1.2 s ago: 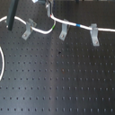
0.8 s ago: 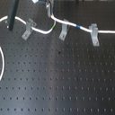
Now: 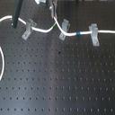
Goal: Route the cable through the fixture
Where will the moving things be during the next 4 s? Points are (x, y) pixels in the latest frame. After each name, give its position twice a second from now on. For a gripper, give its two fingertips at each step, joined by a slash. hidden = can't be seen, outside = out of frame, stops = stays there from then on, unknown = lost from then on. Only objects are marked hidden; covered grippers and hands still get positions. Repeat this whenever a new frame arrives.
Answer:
white cable with colored bands: (54, 28) (55, 30) (56, 30) (55, 29) (55, 29) (55, 30) (54, 29) (54, 30) (54, 31)
robot gripper: (53, 18)/(55, 17) (61, 17)/(64, 16) (65, 15)/(68, 14) (64, 14)/(66, 13) (63, 14)/(64, 13) (62, 15)/(63, 13) (60, 15)/(61, 14) (59, 20)/(60, 18) (58, 23)/(59, 21)

